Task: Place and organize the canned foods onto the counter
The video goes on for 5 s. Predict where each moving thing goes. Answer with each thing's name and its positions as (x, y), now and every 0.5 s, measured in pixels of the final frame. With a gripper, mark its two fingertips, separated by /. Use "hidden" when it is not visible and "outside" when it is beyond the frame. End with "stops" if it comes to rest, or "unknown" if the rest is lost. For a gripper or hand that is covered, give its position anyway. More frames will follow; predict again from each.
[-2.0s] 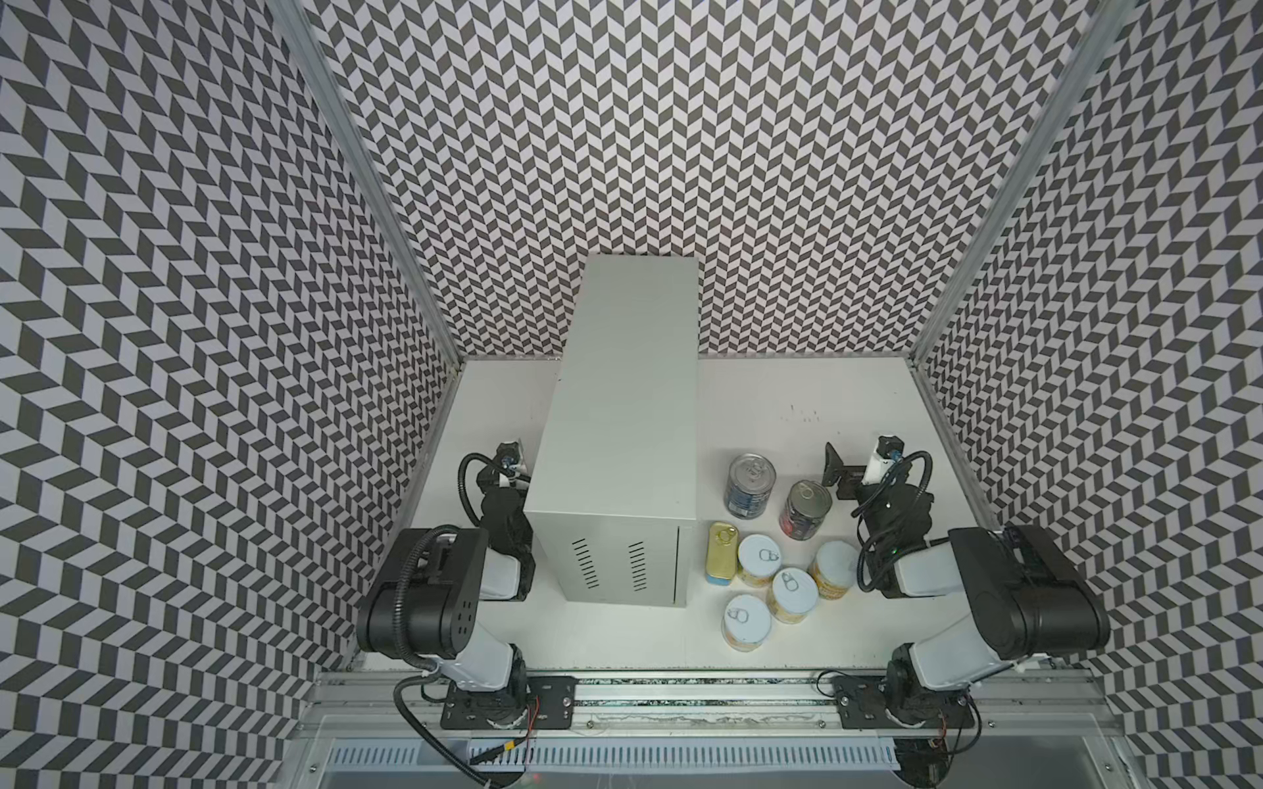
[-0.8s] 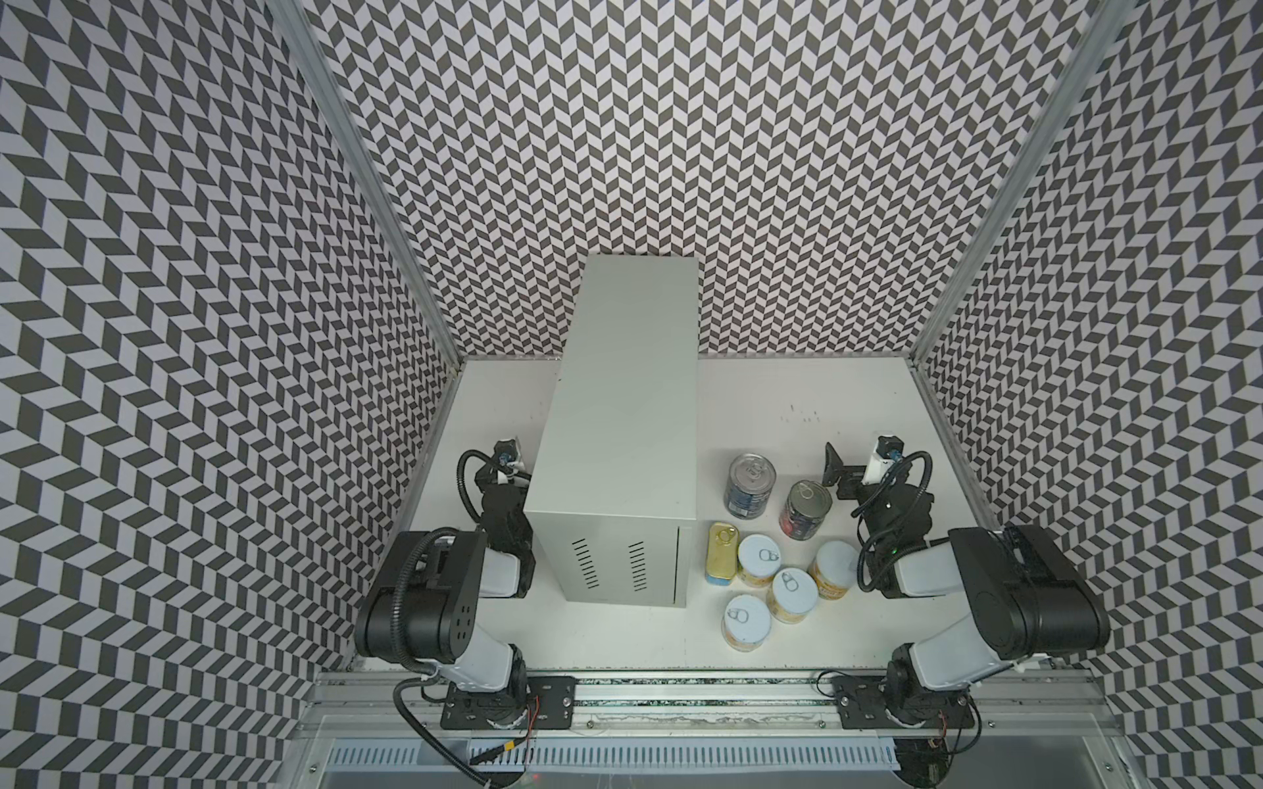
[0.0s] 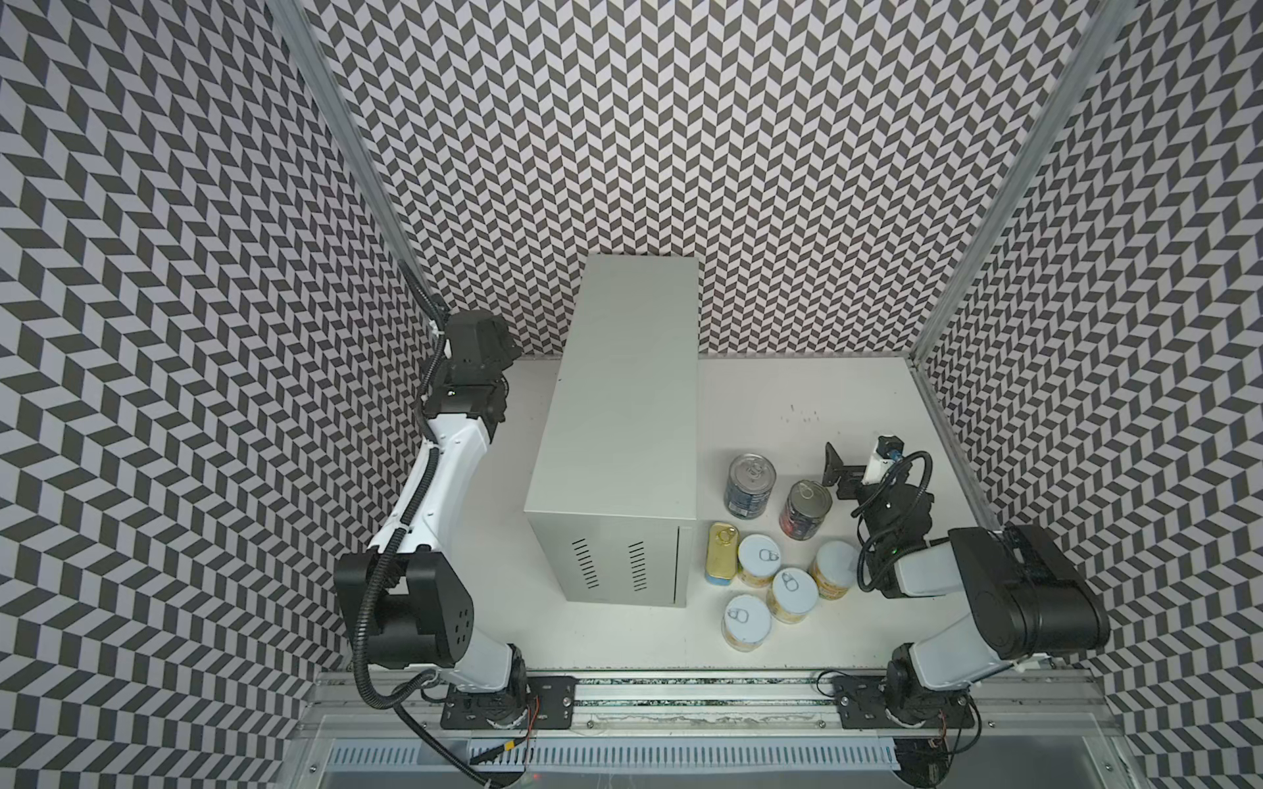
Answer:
robot's left gripper: (442, 358)/(491, 332) (475, 372)/(530, 352) (515, 327)/(575, 316) (554, 323)/(612, 320) (661, 370)/(712, 405) (735, 412)/(776, 464) (742, 422)/(782, 476) stops
robot's right gripper: (828, 445)/(878, 444) (828, 444)/(878, 443) (828, 428)/(878, 429) (812, 410)/(864, 417) (798, 459)/(853, 459) (788, 495)/(840, 493) (785, 502)/(837, 501) (784, 497)/(829, 497) stops

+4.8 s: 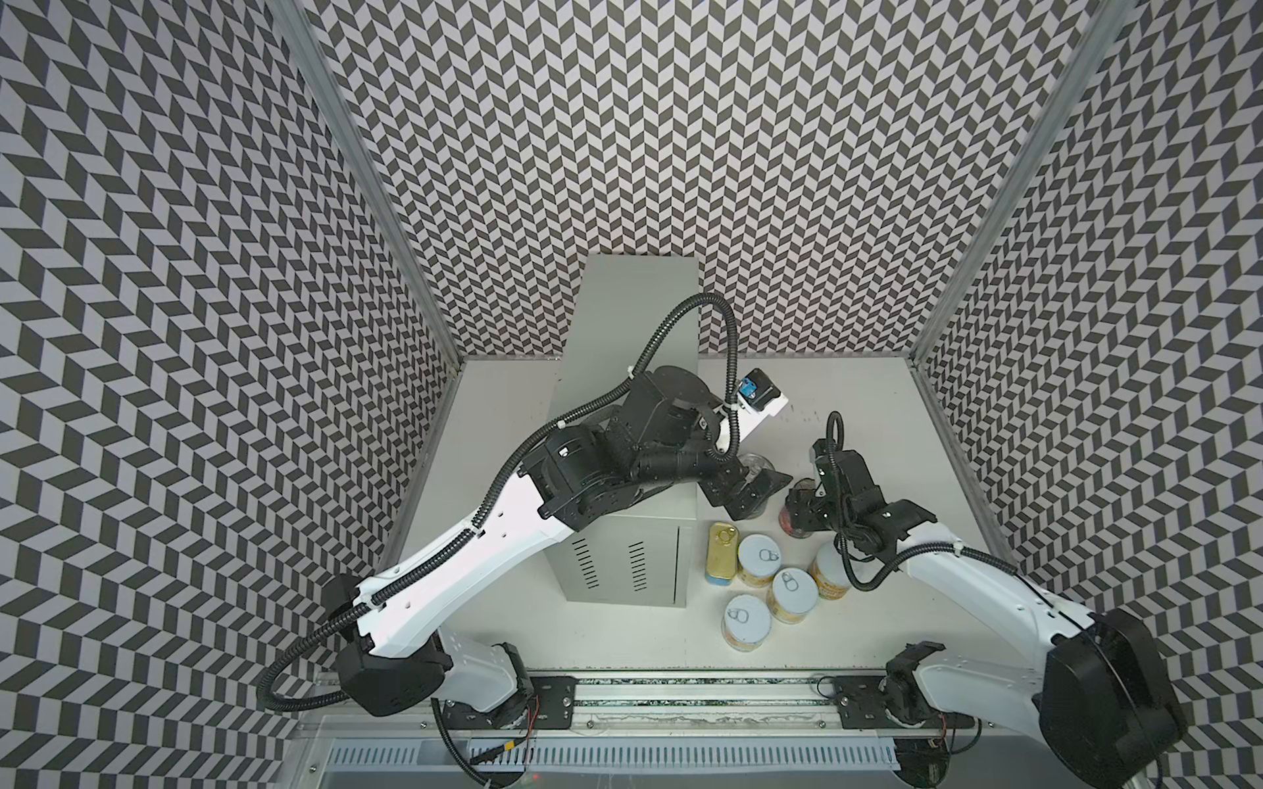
dark blue can with red tomato label: (801, 507) (801, 469) (791, 396) (743, 376) (700, 364) (670, 357) (653, 355) (642, 353) (642, 354) (643, 355) (640, 339)
robot's left gripper: (749, 425)/(789, 481) (738, 419)/(779, 476) (710, 404)/(755, 462) (643, 392)/(697, 448) (612, 401)/(669, 455) (606, 394)/(665, 446) (615, 392)/(672, 444) (605, 362)/(666, 404) (611, 339)/(669, 376) (623, 316)/(676, 347) (625, 305)/(663, 326)
robot's right gripper: (788, 501)/(826, 499) (787, 464)/(826, 461) (784, 393)/(824, 382) (741, 360)/(774, 340) (679, 362)/(711, 336) (659, 359)/(691, 332) (640, 351)/(675, 320) (651, 363)/(695, 325) (736, 414)/(784, 372) (758, 482)/(799, 438) (757, 497)/(797, 456)

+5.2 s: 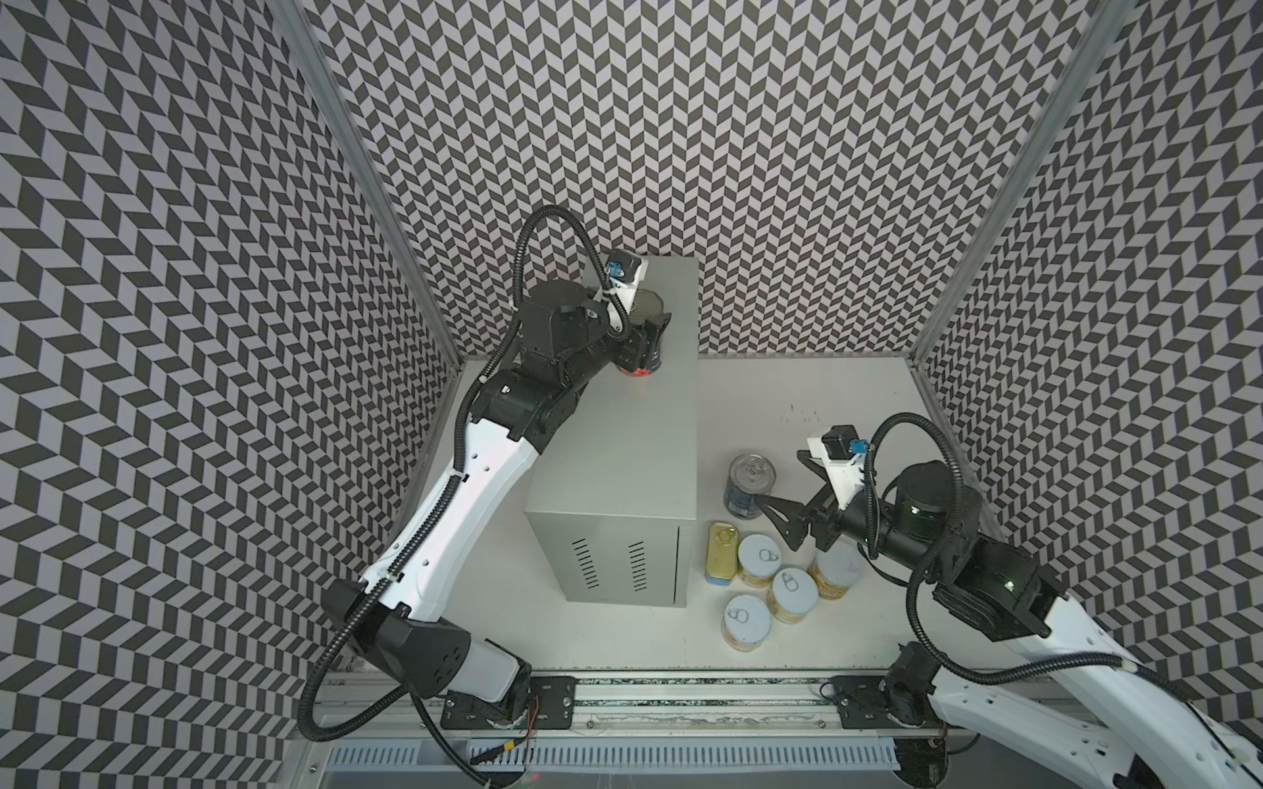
dark blue can with red tomato label: (639, 333) (615, 281) (612, 266) stops
robot's left gripper: (626, 293)/(663, 313) (604, 244)/(639, 262) (600, 229)/(634, 248) (602, 227)/(635, 246) (593, 217)/(641, 245) (575, 206)/(629, 240) (564, 216)/(610, 251) (563, 260)/(611, 287) (608, 304)/(661, 352) (704, 381)/(749, 437) (728, 424)/(771, 487)
robot's right gripper: (754, 498)/(794, 457) (754, 497)/(795, 459) (752, 495)/(794, 459) (748, 495)/(791, 461) (748, 495)/(791, 462) (751, 497)/(794, 465) (756, 495)/(799, 467) (743, 508)/(788, 488) (742, 499)/(791, 485) (746, 497)/(796, 483) (756, 496)/(804, 487)

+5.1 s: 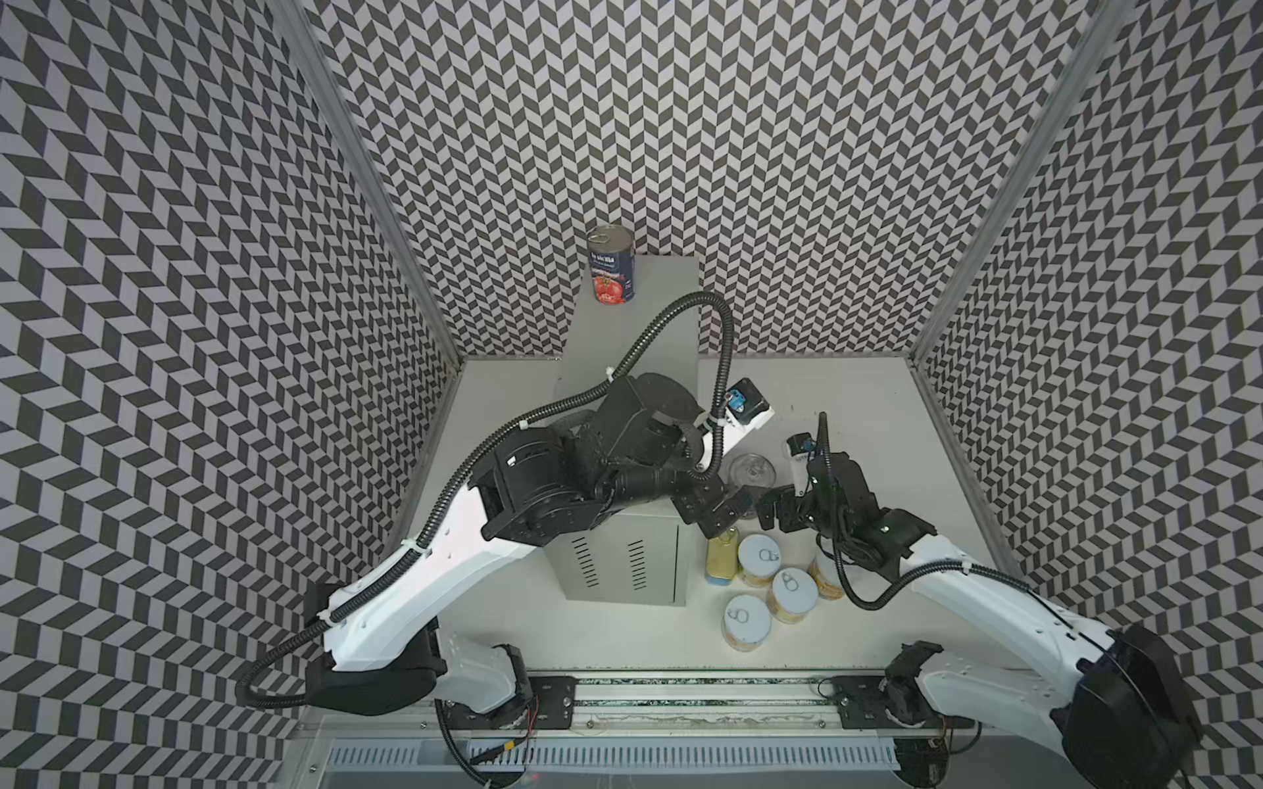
large blue can with silver lid: (750, 485) (750, 485) (750, 485) (750, 485) (750, 485) (750, 485) (757, 451) (764, 410) (764, 386) (740, 371) (704, 354)
robot's left gripper: (718, 427)/(762, 491) (696, 442)/(737, 511) (713, 446)/(751, 513) (716, 444)/(754, 512) (718, 434)/(758, 500) (706, 425)/(748, 484) (665, 404)/(714, 457) (638, 399)/(691, 449) (627, 404)/(682, 452) (618, 399)/(675, 445) (601, 399)/(660, 444)
robot's right gripper: (751, 496)/(797, 486) (738, 503)/(781, 491) (729, 492)/(773, 481) (725, 481)/(767, 471) (727, 479)/(767, 469) (732, 480)/(772, 469) (736, 451)/(777, 439) (741, 403)/(786, 388) (745, 370)/(789, 347) (723, 357)/(758, 329) (684, 340)/(715, 315)

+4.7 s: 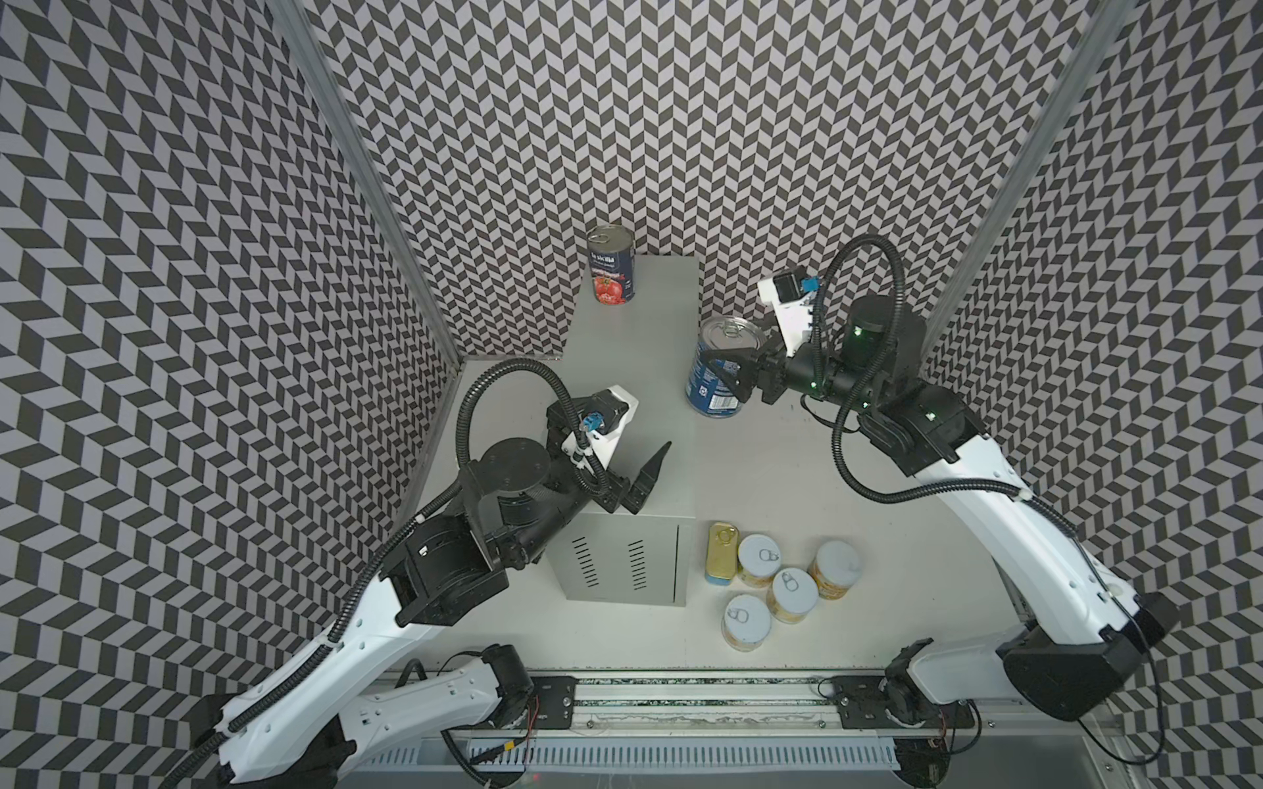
large blue can with silver lid: (724, 367) (691, 345) (667, 337) (669, 337) (670, 337) (669, 334) (667, 323) (669, 292) (673, 272) stops
robot's left gripper: (609, 398)/(667, 443) (600, 400)/(659, 445) (601, 401)/(659, 446) (608, 401)/(664, 446) (612, 401)/(667, 447) (615, 402)/(670, 447) (597, 398)/(656, 438) (578, 394)/(639, 427) stops
robot's right gripper: (704, 354)/(736, 327) (671, 332)/(702, 307) (645, 325)/(679, 298) (643, 323)/(683, 293) (652, 324)/(695, 291) (652, 341)/(693, 310) (648, 322)/(684, 298) (655, 285)/(692, 266) (659, 267)/(695, 249) (653, 264)/(687, 245) (651, 264)/(684, 245)

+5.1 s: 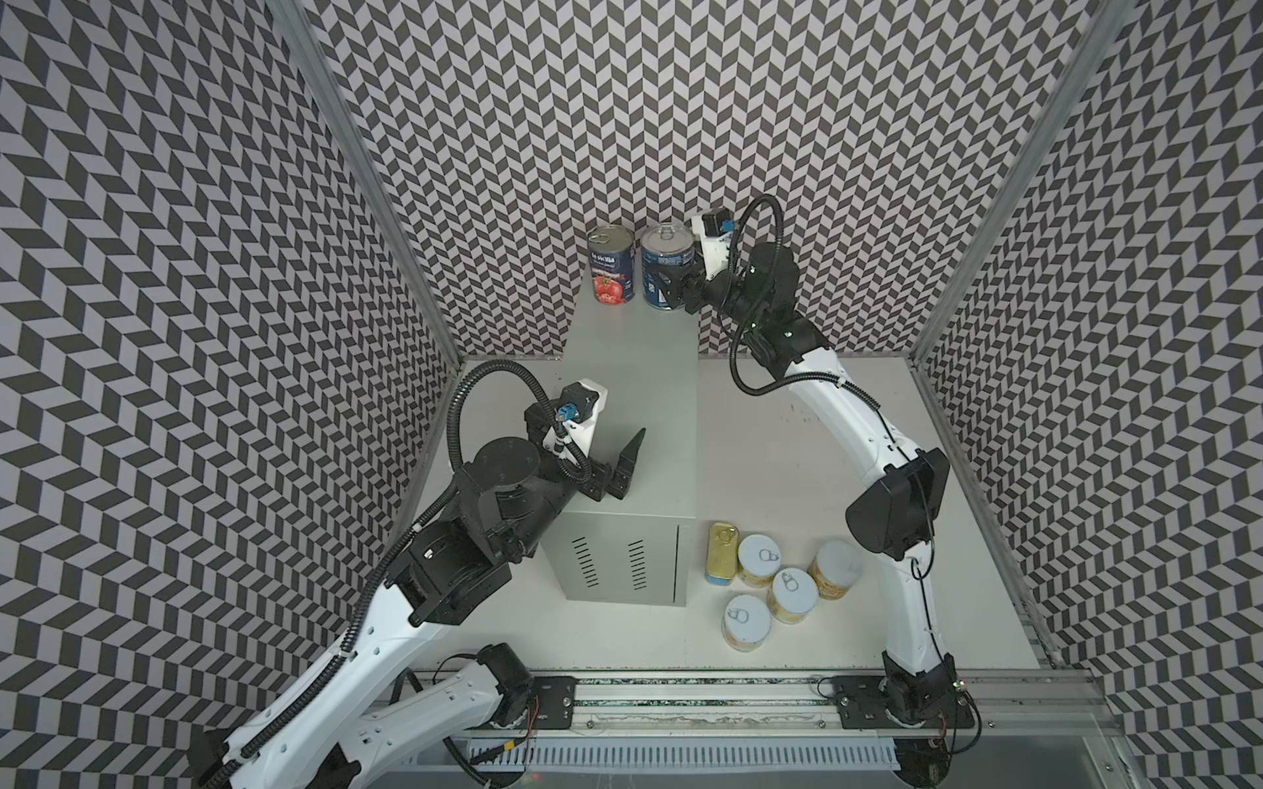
short yellow can with white lid: (835, 568) (835, 568) (835, 568) (835, 568) (835, 568) (835, 568) (835, 568) (834, 568) (832, 567) (829, 566) (806, 530)
robot's left gripper: (581, 397)/(642, 430) (583, 397)/(643, 430) (583, 396)/(643, 429) (582, 396)/(643, 430) (583, 397)/(643, 431) (594, 391)/(652, 429) (661, 399)/(708, 454) (723, 441)/(759, 507) (721, 459)/(753, 529) (702, 451)/(734, 519) (697, 443)/(731, 509)
robot's right gripper: (651, 264)/(684, 245) (651, 265)/(683, 245) (650, 266)/(681, 246) (649, 267)/(680, 247) (644, 279)/(681, 255) (670, 303)/(710, 279) (761, 344)/(815, 331) (806, 445)/(864, 453) (810, 513)/(866, 529) (806, 548)/(858, 566) (793, 523)/(833, 533)

